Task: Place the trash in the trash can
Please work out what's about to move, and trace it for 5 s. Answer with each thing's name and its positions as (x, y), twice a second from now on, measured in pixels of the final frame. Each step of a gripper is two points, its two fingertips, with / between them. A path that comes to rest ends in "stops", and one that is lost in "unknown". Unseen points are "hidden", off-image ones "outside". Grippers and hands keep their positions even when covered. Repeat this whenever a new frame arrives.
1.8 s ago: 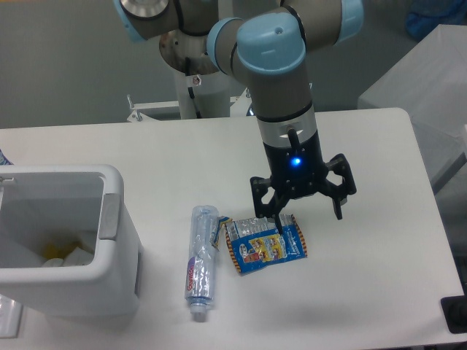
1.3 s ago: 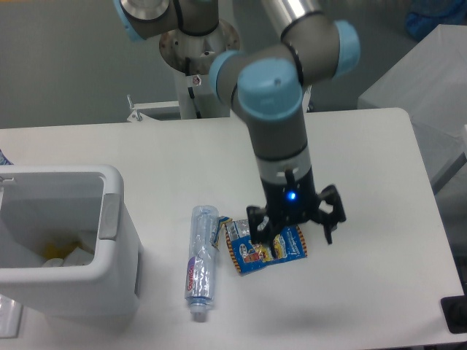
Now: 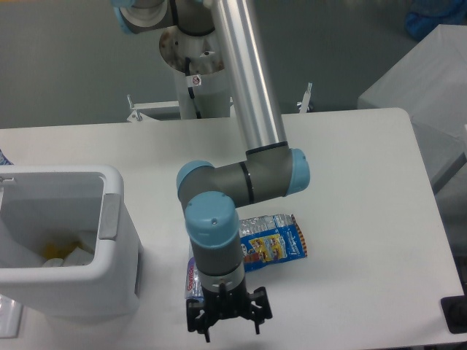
clear plastic bottle: (201, 260) (201, 260) (201, 260) (201, 260) (201, 260) (201, 260) (201, 260) (200, 260) (209, 262) (224, 264) (235, 259)
gripper: (258, 332)/(212, 340) (235, 326)/(191, 331) (223, 320)/(180, 322) (221, 319)/(179, 322) (216, 318)/(174, 319) (213, 312)/(174, 313) (209, 315)/(178, 315) (206, 316)/(185, 316) (209, 318)/(191, 318) (232, 328)/(213, 329) (266, 318)/(241, 319)

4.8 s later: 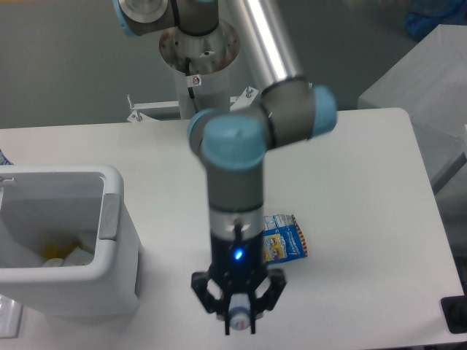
clear plastic bottle: (234, 265) (235, 246) (214, 227) (114, 212) (39, 206) (48, 228) (56, 251) (62, 256) (66, 256) stops
gripper: (248, 331)/(226, 332) (289, 296)/(263, 298) (254, 281)/(225, 282) (118, 259)/(83, 254) (12, 252)/outside outside (21, 267)/outside (208, 251)/(145, 250) (283, 219)/(235, 224) (281, 209)/(243, 199) (275, 207)/(244, 190)

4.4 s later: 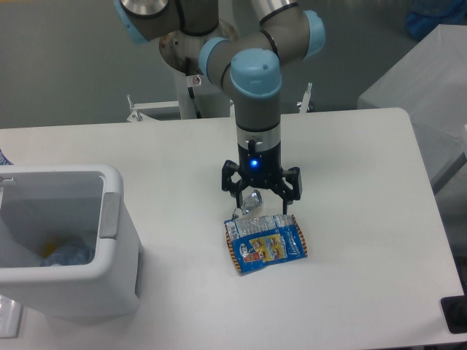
blue snack wrapper: (265, 242) (265, 242) (265, 242) (265, 242) (265, 242) (269, 246) (274, 251) (274, 267) (257, 284) (202, 259) (121, 219)
gripper: (284, 210)/(243, 204) (276, 207)/(244, 190) (267, 208)/(237, 190) (264, 210)/(236, 193) (255, 206)/(249, 203) (255, 208)/(253, 207) (261, 215)/(258, 214) (261, 238)/(258, 238) (263, 254)/(259, 254) (216, 230)/(211, 229) (87, 163)/(81, 161)

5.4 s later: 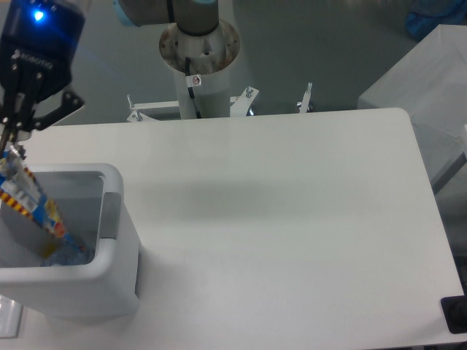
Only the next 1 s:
blue snack wrapper: (35, 203) (38, 228) (71, 243)
gripper: (4, 152)/outside (17, 178)/(2, 174) (77, 198)/(14, 180)

